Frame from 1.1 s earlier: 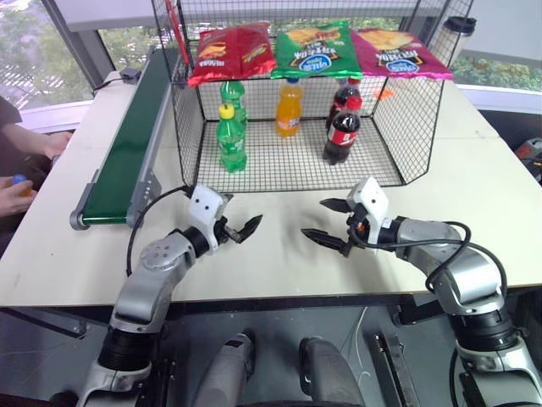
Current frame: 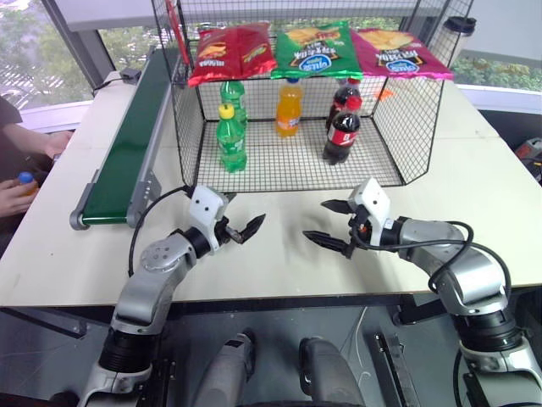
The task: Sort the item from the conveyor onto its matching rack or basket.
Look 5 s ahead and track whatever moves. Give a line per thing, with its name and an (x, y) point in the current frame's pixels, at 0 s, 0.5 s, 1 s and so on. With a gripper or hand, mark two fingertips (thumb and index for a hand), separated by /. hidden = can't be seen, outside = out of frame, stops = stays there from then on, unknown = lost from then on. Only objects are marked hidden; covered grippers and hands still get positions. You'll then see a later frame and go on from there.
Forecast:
orange soda bottle with blue cap: (28, 187) (61, 141) (147, 35) (145, 50) (137, 67) (130, 86) (114, 113) (104, 138) (96, 163) (192, 148) (268, 188)
left gripper: (237, 194)/(266, 214) (238, 195)/(267, 215) (239, 198)/(268, 218) (226, 192)/(257, 210) (191, 179)/(226, 194) (92, 164)/(137, 165) (81, 173)/(128, 174) (85, 173)/(129, 174) (90, 174)/(130, 175) (188, 163)/(222, 175) (266, 197)/(280, 220)
right gripper: (320, 203)/(302, 231) (320, 203)/(302, 231) (320, 203)/(302, 231) (316, 198)/(298, 228) (305, 187)/(289, 221) (283, 172)/(268, 211) (279, 177)/(263, 215) (283, 180)/(267, 216) (285, 181)/(270, 216) (290, 178)/(274, 213) (295, 174)/(279, 209)
human hand on the left: (19, 181)/(36, 185) (54, 128)/(67, 133) (142, 3)/(152, 16) outside outside (16, 226)/(10, 241) (17, 223)/(11, 238) (18, 221)/(11, 238) (20, 220)/(13, 237) (16, 223)/(10, 238) (16, 223)/(10, 238)

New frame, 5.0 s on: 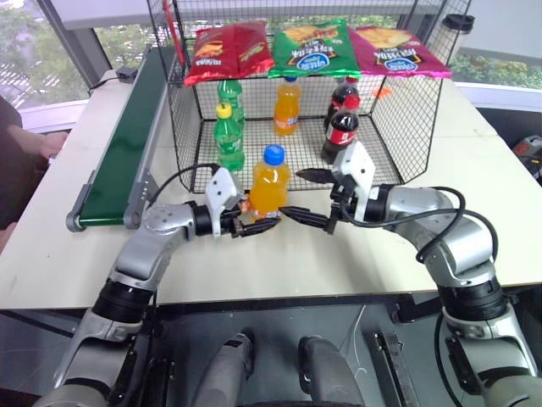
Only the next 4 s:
orange soda bottle with blue cap: (268, 188) (281, 192) (279, 189) (291, 164) (290, 138) (288, 135) (290, 144) stops
left gripper: (266, 197)/(280, 220) (275, 203)/(292, 226) (274, 200)/(294, 224) (257, 198)/(278, 228) (223, 182)/(258, 193) (224, 182)/(260, 193) (224, 183)/(260, 194) (223, 184)/(258, 197) (234, 194)/(263, 213)
right gripper: (295, 174)/(279, 209) (288, 165)/(271, 200) (285, 170)/(268, 196) (298, 147)/(279, 165) (302, 125)/(278, 135) (302, 119)/(275, 129) (310, 115)/(275, 128) (326, 129)/(295, 149) (325, 201)/(305, 226)

